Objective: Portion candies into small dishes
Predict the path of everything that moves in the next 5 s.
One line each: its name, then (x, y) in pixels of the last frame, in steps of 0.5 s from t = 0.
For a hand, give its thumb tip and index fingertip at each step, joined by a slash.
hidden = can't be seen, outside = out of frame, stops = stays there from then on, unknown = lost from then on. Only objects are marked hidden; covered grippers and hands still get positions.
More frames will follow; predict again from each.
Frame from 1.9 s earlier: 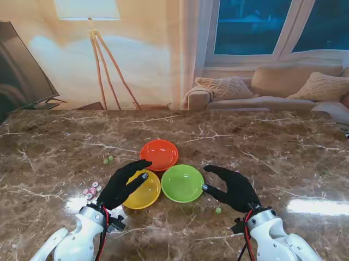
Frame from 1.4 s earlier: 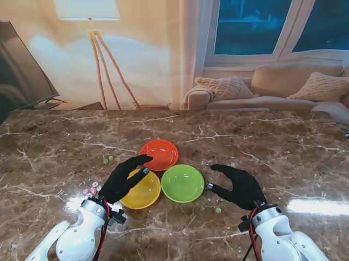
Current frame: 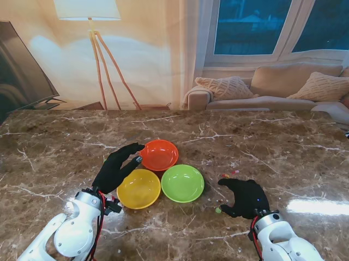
round green candy: (218, 210) (218, 210) (218, 210) (218, 210) (218, 210) (219, 210) (219, 211) (219, 211) (219, 210) (216, 201) (203, 180)
right robot hand: (221, 207)/(219, 183) (223, 215)/(217, 193) (222, 218)/(218, 199) (221, 216)/(218, 200) (220, 216)/(217, 204) (219, 215)/(217, 207) (219, 214)/(217, 207) (219, 214)/(217, 207) (219, 213)/(217, 207) (217, 204)/(213, 198) (203, 184)/(200, 177)

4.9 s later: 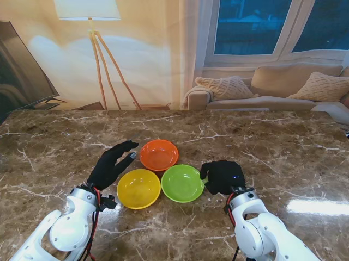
round green candy: (205, 181) (194, 179) (189, 188) stops
right robot hand: (206, 184)/(202, 178) (194, 181)/(190, 174) (195, 181)/(191, 170) (212, 173)/(208, 162) (231, 172)/(227, 162) (237, 174)/(235, 166) (236, 174)/(235, 167) stops

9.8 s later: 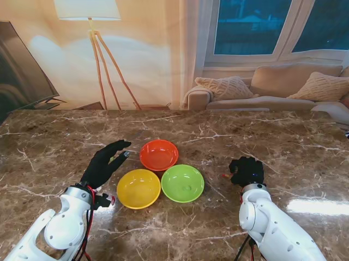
red and pink gummy candy: (234, 175) (234, 174) (234, 172) (224, 165) (207, 154) (189, 144) (171, 145) (165, 149) (161, 160) (159, 165) (159, 165)
right robot hand: (232, 178)/(232, 171) (232, 178)/(232, 171) (233, 175)/(233, 169) (224, 168)/(223, 162) (208, 157)/(206, 151) (190, 148)/(188, 141) (172, 147)/(169, 141) (166, 151)/(164, 146) (165, 153)/(165, 147) (170, 143)/(171, 136) (197, 148)/(197, 139)

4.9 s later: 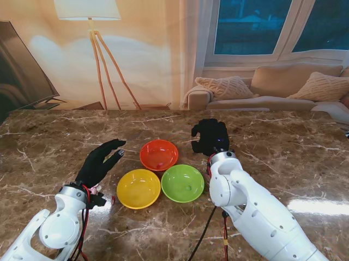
red and yellow gummy candy: hidden hidden (225, 176) (225, 176) (225, 176) (224, 176) (224, 175) (225, 176) (226, 176) (214, 162) (194, 149)
right robot hand: (193, 143)/(193, 135) (213, 166)/(214, 156) (225, 179)/(226, 169) (224, 181)/(225, 172) (223, 180)/(224, 173) (223, 179)/(223, 173) (222, 178)/(221, 172) (224, 179)/(224, 173) (225, 178)/(225, 172) (214, 165)/(212, 159) (195, 153)/(192, 146)

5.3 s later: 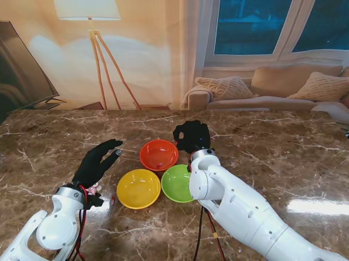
red and yellow gummy candy: (178, 142) (167, 147) (163, 151) (161, 155) stops
left robot hand: (121, 151)/(122, 142) (120, 151)/(121, 142) (119, 151)/(121, 142) (120, 151)/(122, 142) (123, 152)/(125, 143) (127, 154)/(129, 145) (131, 155)/(133, 146) (120, 153)/(120, 139) (113, 154)/(113, 139) (110, 157)/(110, 144) (111, 158)/(107, 148)
right robot hand: (178, 146)/(176, 139) (167, 149)/(165, 143) (164, 152)/(164, 145) (170, 150)/(171, 142) (189, 151)/(189, 137) (205, 166)/(208, 148) (209, 170)/(214, 152) (213, 169)/(218, 150) stops

